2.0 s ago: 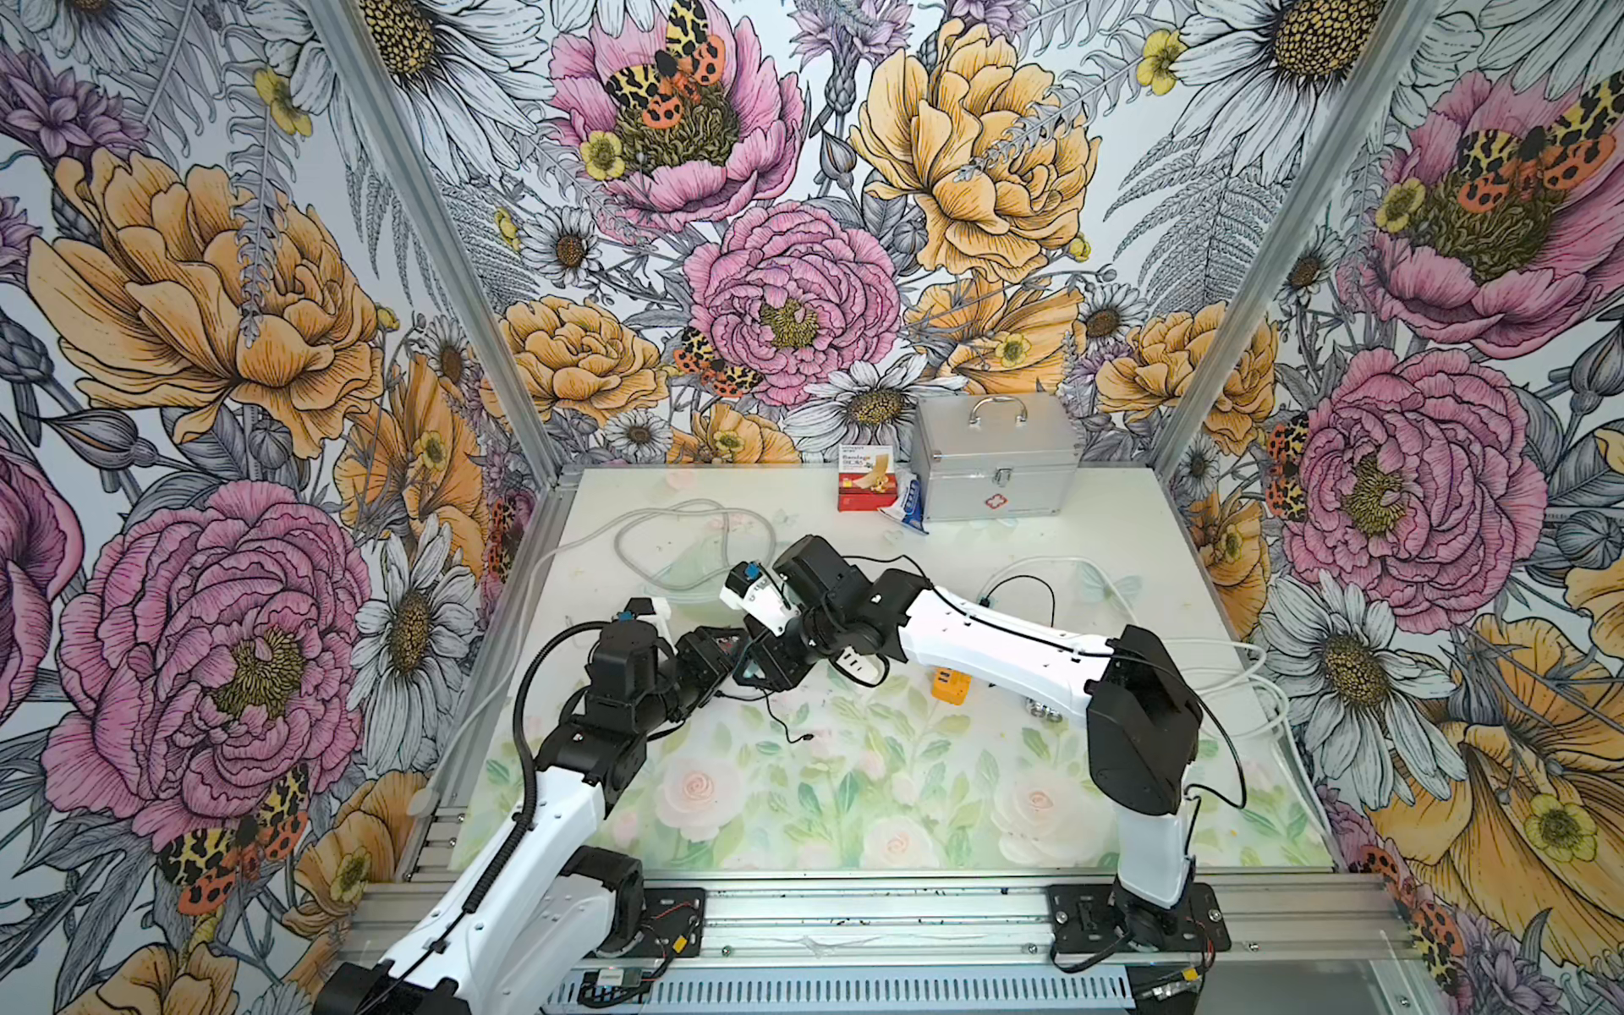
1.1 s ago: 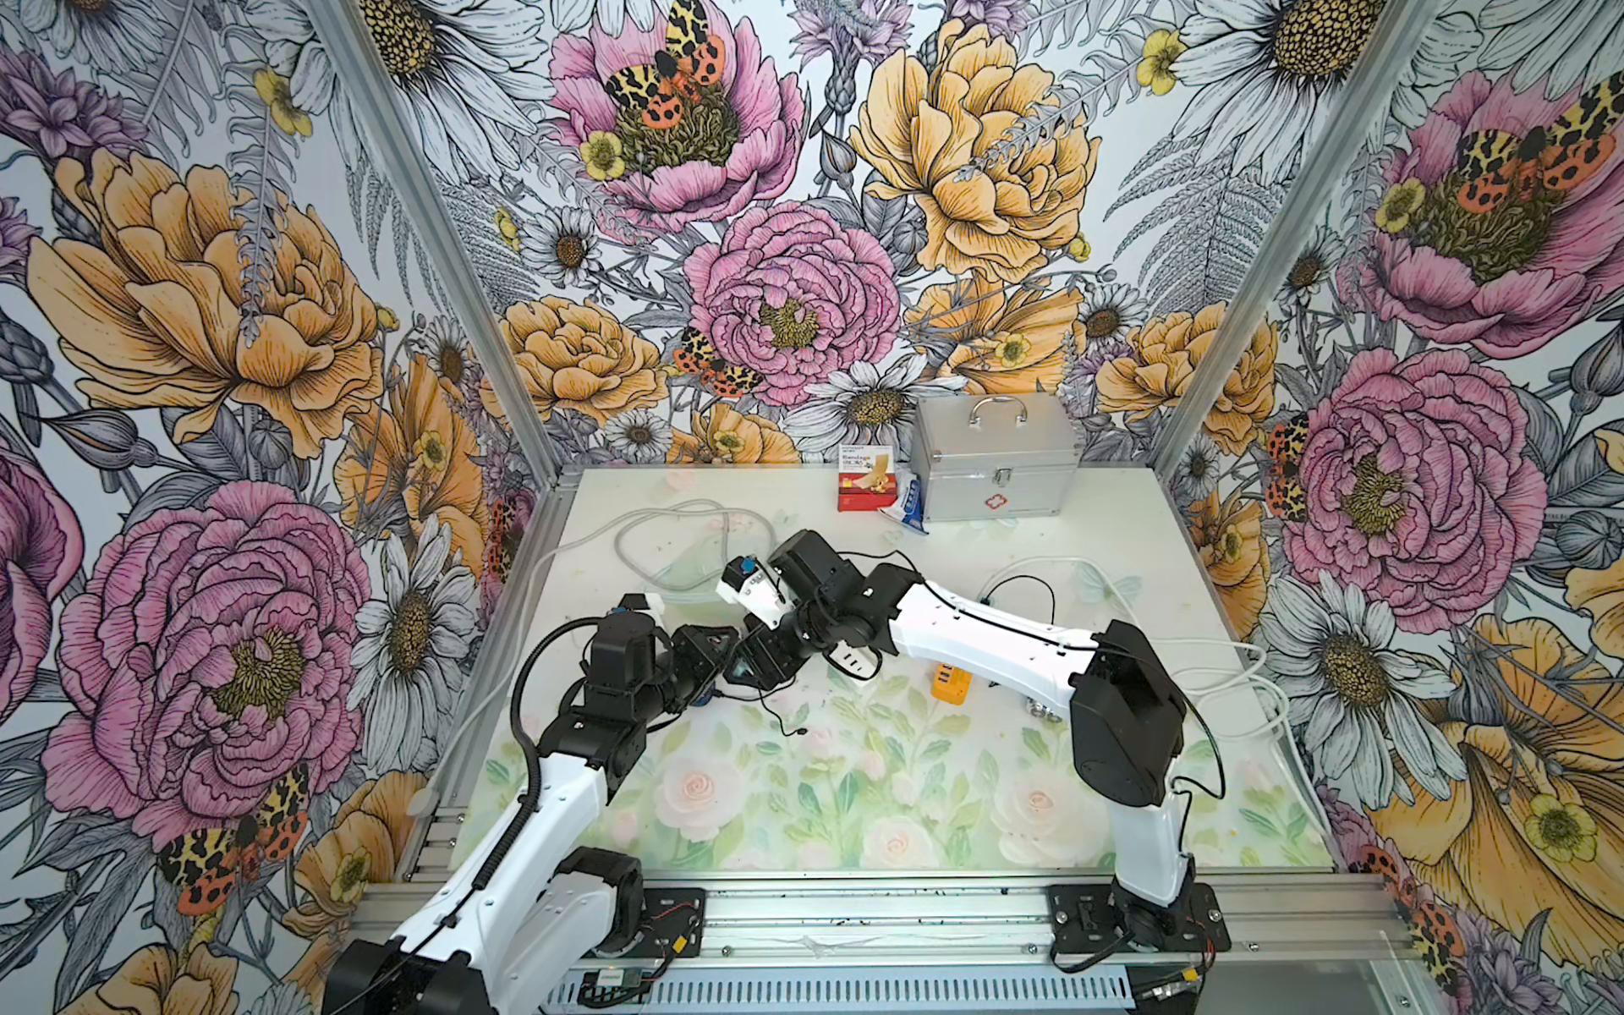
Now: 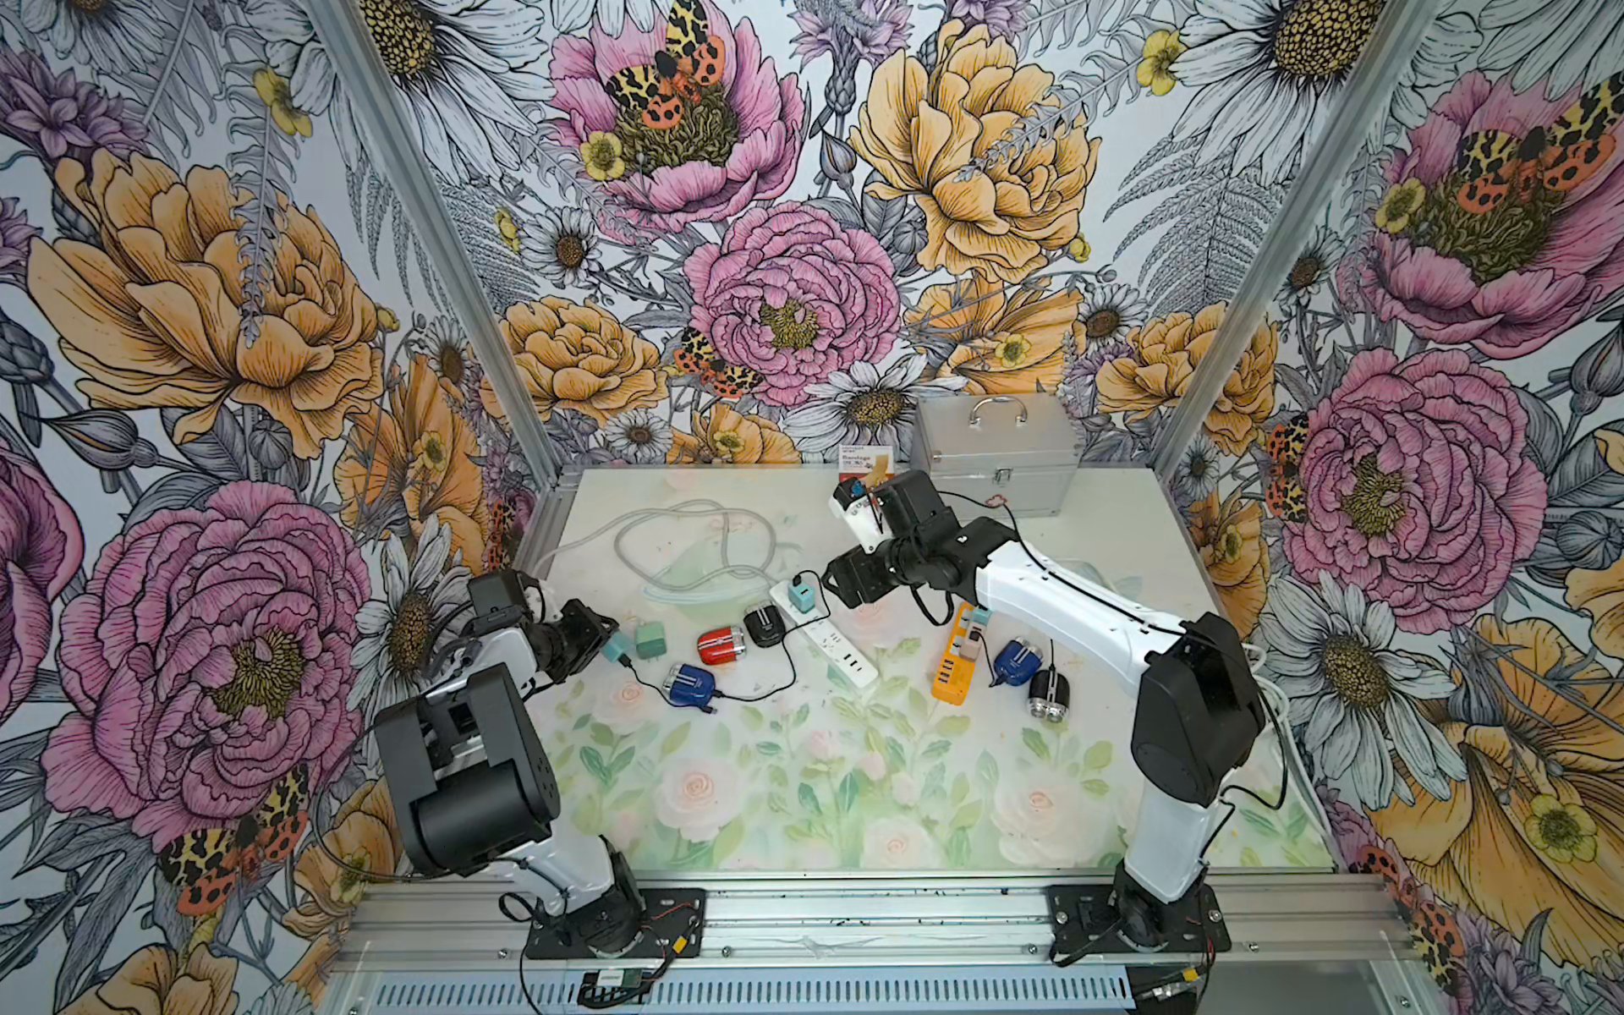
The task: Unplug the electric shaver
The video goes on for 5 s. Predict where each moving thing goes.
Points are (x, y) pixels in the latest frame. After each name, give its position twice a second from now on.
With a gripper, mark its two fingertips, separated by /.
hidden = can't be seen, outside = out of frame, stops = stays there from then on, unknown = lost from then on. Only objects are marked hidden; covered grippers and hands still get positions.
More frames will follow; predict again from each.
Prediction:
robot's left gripper: (605, 638)/(615, 625) (605, 650)/(623, 628) (574, 640)/(613, 607) (689, 537)/(729, 513) (744, 575)/(770, 549) (757, 567)/(780, 539) (769, 578)/(792, 550) (775, 577)/(798, 549) (779, 586)/(804, 558) stops
robot's right gripper: (824, 582)/(864, 557) (835, 600)/(875, 577) (841, 608)/(881, 585) (815, 593)/(852, 570) (795, 587)/(829, 565) (798, 597)/(828, 577) (798, 600)/(818, 585) stops

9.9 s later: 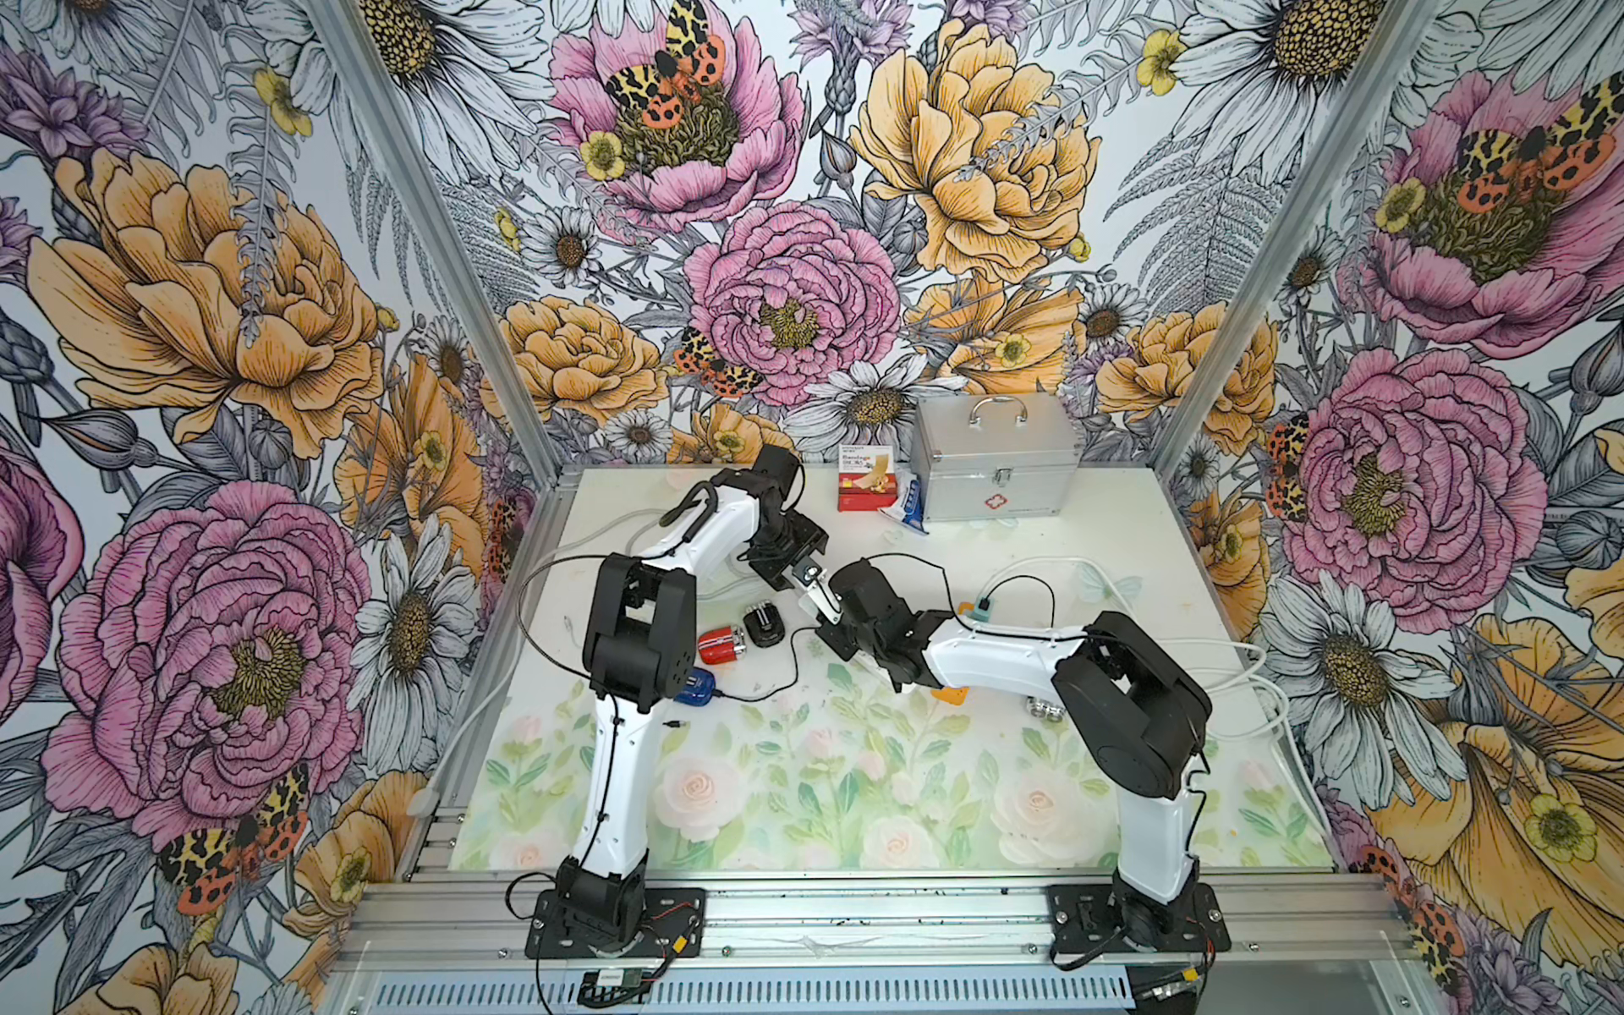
robot's left gripper: (796, 584)/(823, 554) (815, 596)/(844, 563) (811, 609)/(841, 577) (807, 620)/(837, 587) (810, 620)/(836, 589) (798, 614)/(821, 582) (800, 614)/(822, 583) (806, 619)/(821, 600) stops

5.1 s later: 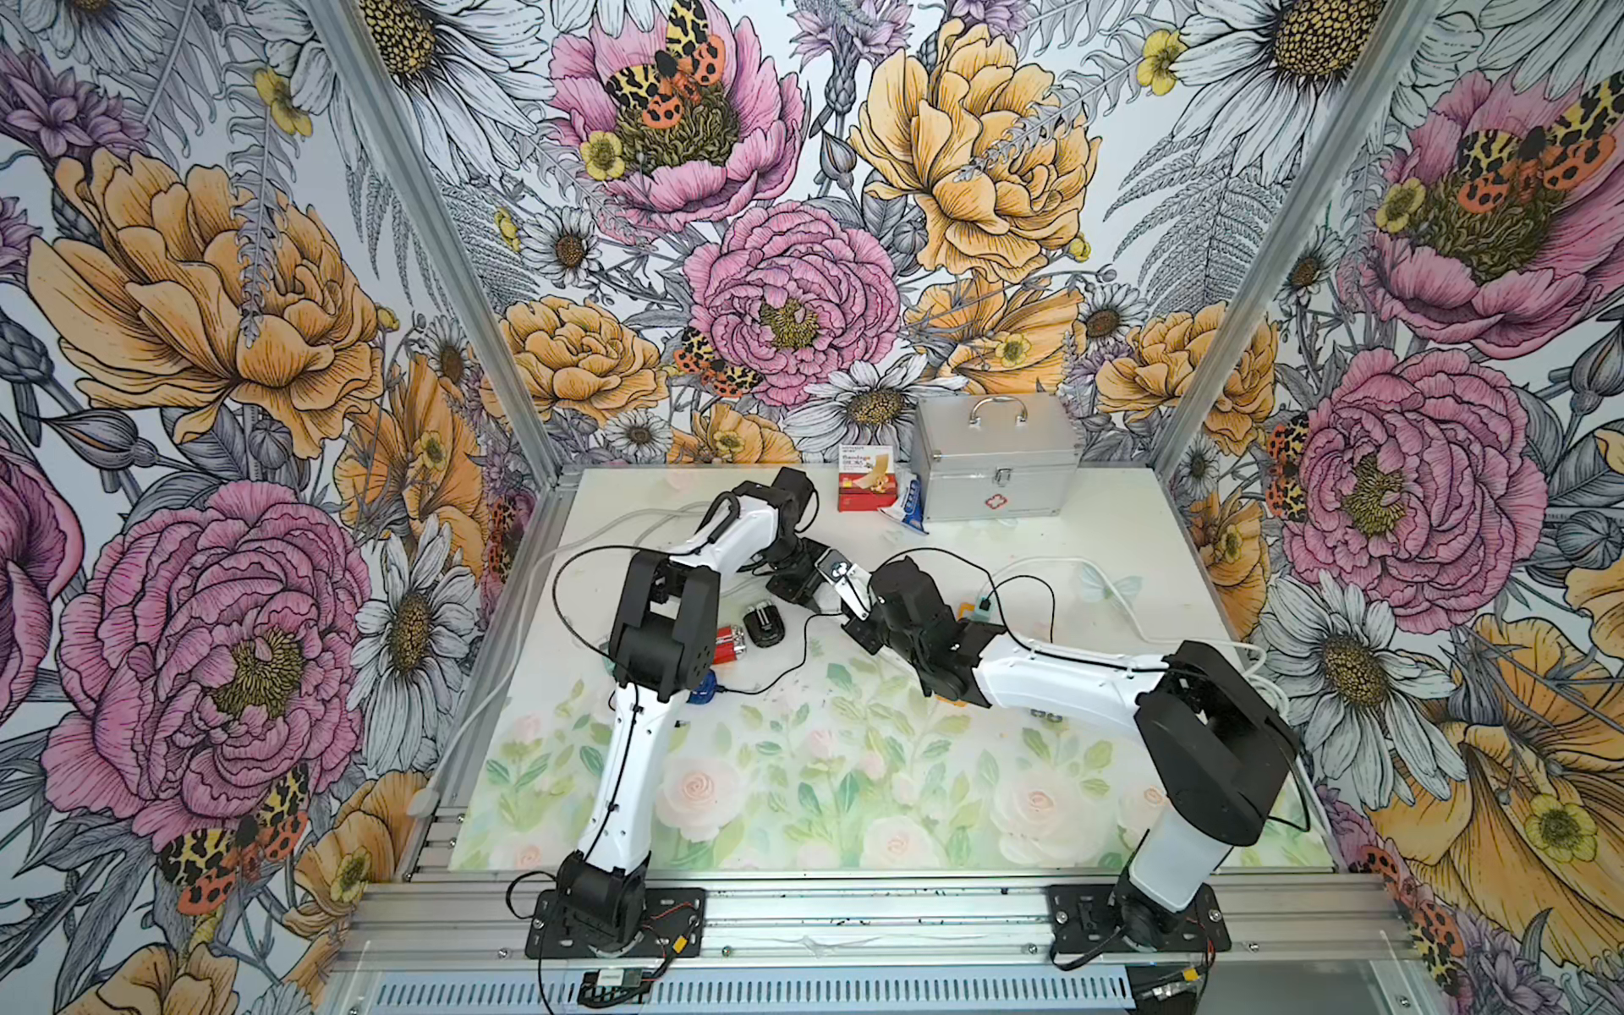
blue electric shaver: (690, 685) (690, 685) hidden (695, 683) (695, 683) (695, 683) (695, 684) (695, 688) (697, 686) (723, 660) (757, 625)
teal charger with black cable: hidden (863, 672) (870, 703) stops
robot's left gripper: (822, 611)/(835, 593) (838, 591)/(859, 564) (814, 590)/(858, 556) (767, 576)/(822, 549) (682, 638)/(741, 603) (664, 695)/(714, 650) (685, 698)/(719, 658) (680, 707)/(710, 669) (682, 702)/(707, 671) (705, 674)/(732, 646) (739, 617)/(771, 593)
robot's right gripper: (842, 593)/(854, 580) (856, 660)/(866, 647) (869, 721)/(880, 709) (861, 728)/(876, 715) (869, 744)/(902, 714) (867, 714)/(901, 675) (865, 705)/(897, 664) (860, 693)/(891, 652) (855, 688)/(886, 647) (833, 678)/(861, 647) (801, 656)/(822, 646)

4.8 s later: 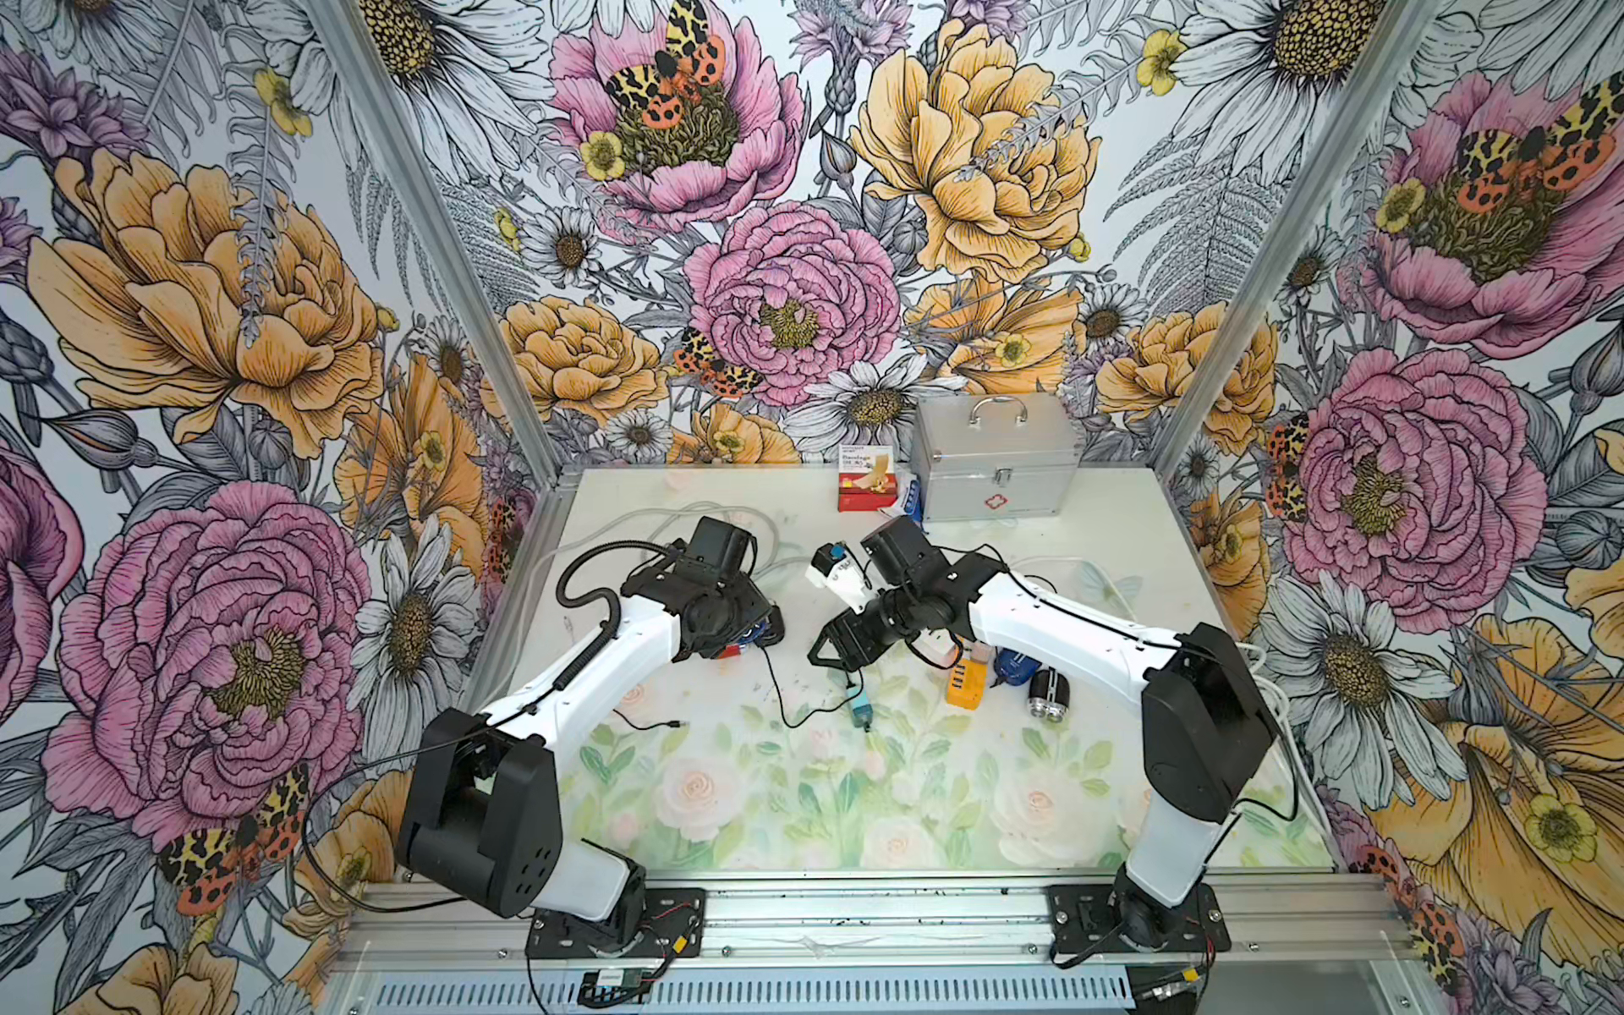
blue electric shaver: (754, 627) (761, 621) (767, 615) (773, 607) (778, 603) (780, 601) (781, 600) (783, 598) (784, 591) (768, 575) (751, 570)
robot's left gripper: (729, 630)/(759, 606) (746, 614)/(779, 592) (750, 608)/(784, 587) (758, 601)/(791, 580) (766, 593)/(799, 573) (763, 591)/(795, 570) (767, 592)/(798, 572) (766, 591)/(797, 570) (768, 588)/(796, 565) (773, 590)/(801, 567) (741, 570)/(768, 546)
robot's right gripper: (812, 659)/(835, 641) (786, 642)/(803, 636) (777, 629)/(790, 628) (780, 623)/(785, 624) (784, 618)/(785, 618) (784, 617)/(785, 617) (787, 619)/(788, 619) (788, 616)/(789, 616) (790, 610)/(792, 610) (796, 612)/(798, 612) (804, 619)/(805, 619)

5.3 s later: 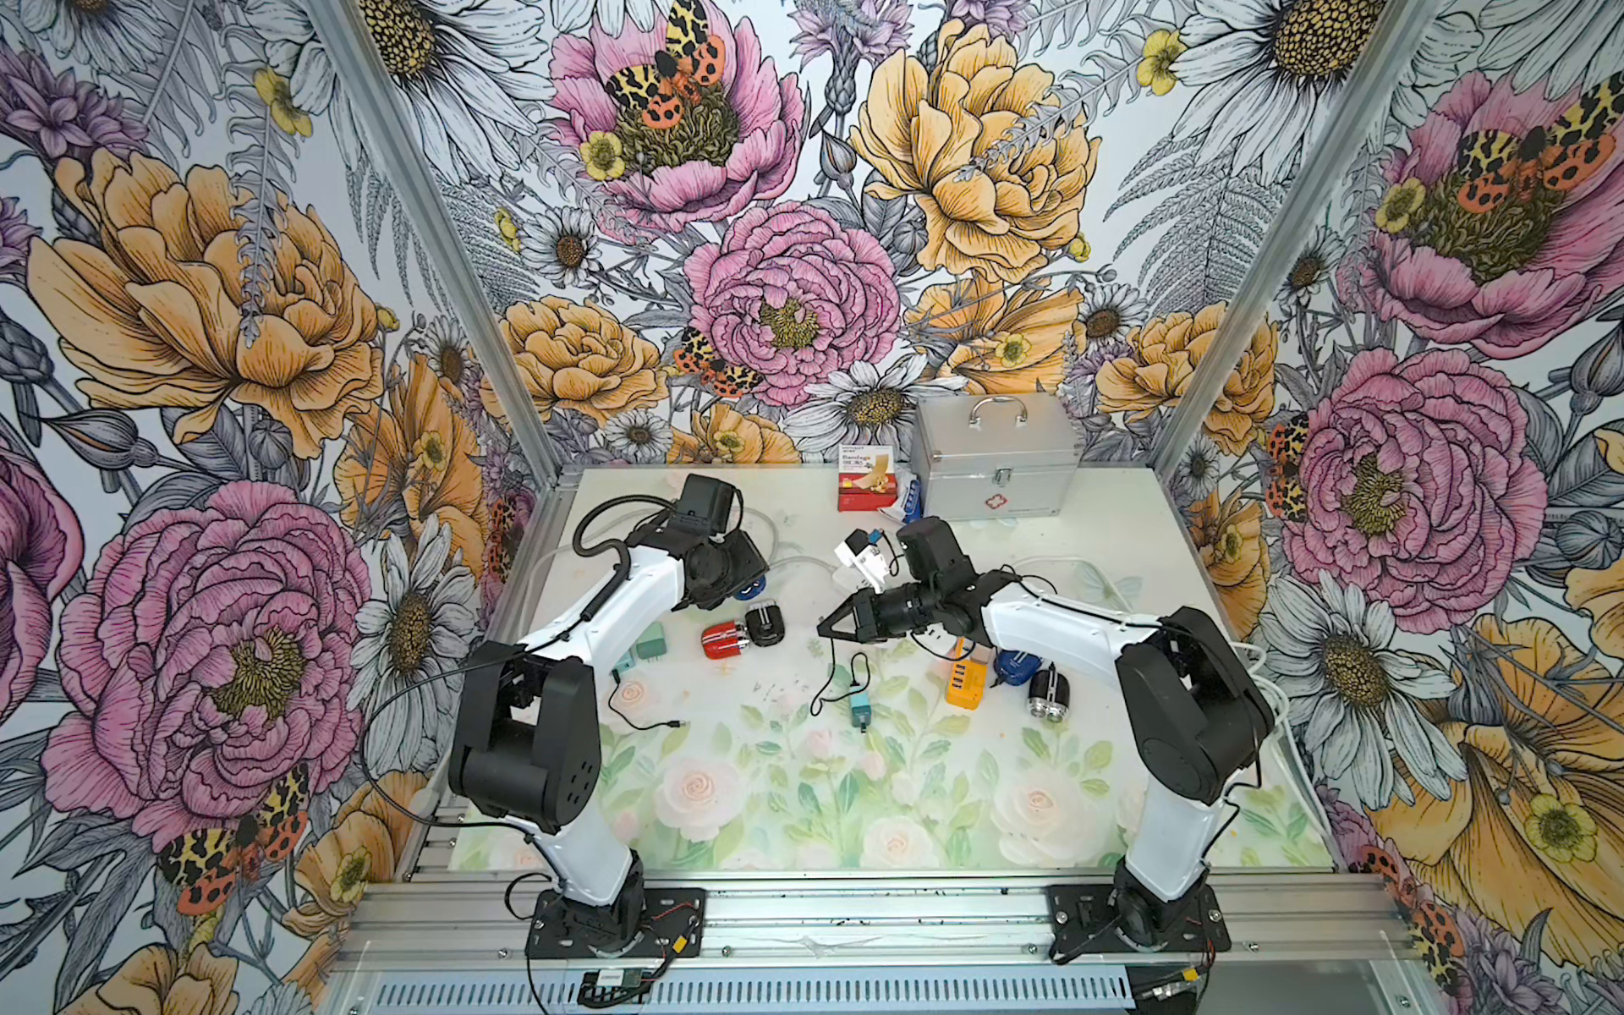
blue electric shaver: (746, 581) (731, 609) (720, 602) (718, 601) (718, 601) hidden (718, 599) stops
teal charger with black cable: (863, 710) (863, 710) (863, 710) (863, 710) (863, 710) (863, 710) (863, 710) (862, 710) (860, 710) (790, 701) (685, 685)
robot's left gripper: (730, 585)/(760, 564) (713, 608)/(744, 591) (703, 606)/(733, 590) (704, 605)/(734, 590) (705, 606)/(746, 588) (720, 584)/(773, 568) (798, 654)/(856, 652) (834, 695)/(890, 700) (848, 706)/(874, 708) (791, 682)/(811, 679) (673, 681)/(691, 672)
robot's right gripper: (820, 631)/(822, 631) (840, 642)/(842, 642) (850, 653)/(852, 652) (857, 656)/(861, 655) (859, 659)/(867, 656) (857, 648)/(876, 641) (889, 633)/(921, 623) (937, 633)/(973, 629) (942, 634)/(977, 631) (930, 610)/(965, 607) (921, 599)/(956, 595)

